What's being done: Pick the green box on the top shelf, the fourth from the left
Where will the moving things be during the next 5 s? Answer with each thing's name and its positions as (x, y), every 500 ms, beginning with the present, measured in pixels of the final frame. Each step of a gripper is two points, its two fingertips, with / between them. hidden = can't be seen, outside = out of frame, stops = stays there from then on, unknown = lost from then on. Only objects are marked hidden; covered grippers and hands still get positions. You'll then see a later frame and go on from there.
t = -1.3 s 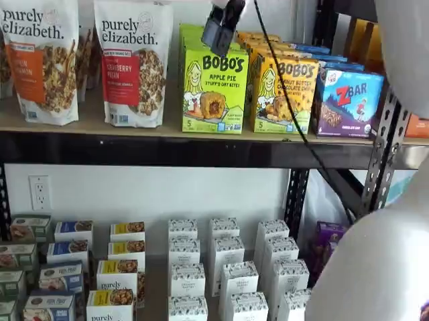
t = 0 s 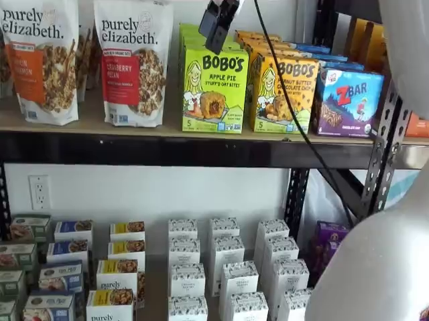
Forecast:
robot gripper: (212, 51)/(204, 33) (210, 49)/(203, 30) (212, 52)/(205, 33) (214, 57)/(208, 37) (216, 62)/(210, 42) (215, 68)/(209, 46) (213, 72)/(208, 50) (213, 75)/(208, 52) (213, 78)/(208, 55) stops

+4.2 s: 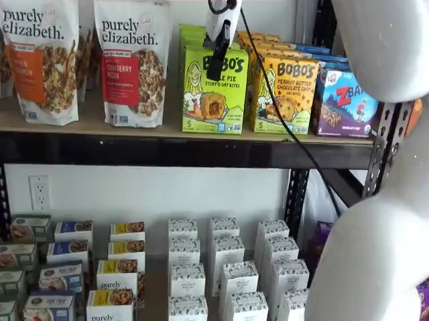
green Bobo's apple pie box: (214, 90) (214, 90) (214, 90) (214, 89) (214, 89) (214, 89) (215, 88) (216, 85) (217, 83) (222, 82) (236, 85)
robot gripper: (213, 79)/(208, 56) (211, 79)/(207, 56) (209, 79)/(206, 57) (208, 79)/(205, 59) (207, 79)/(205, 61) (206, 78)/(205, 64) (208, 76)/(207, 63) (212, 71)/(210, 59) (216, 67)/(213, 55) (222, 64)/(219, 52) (238, 66)/(233, 54)

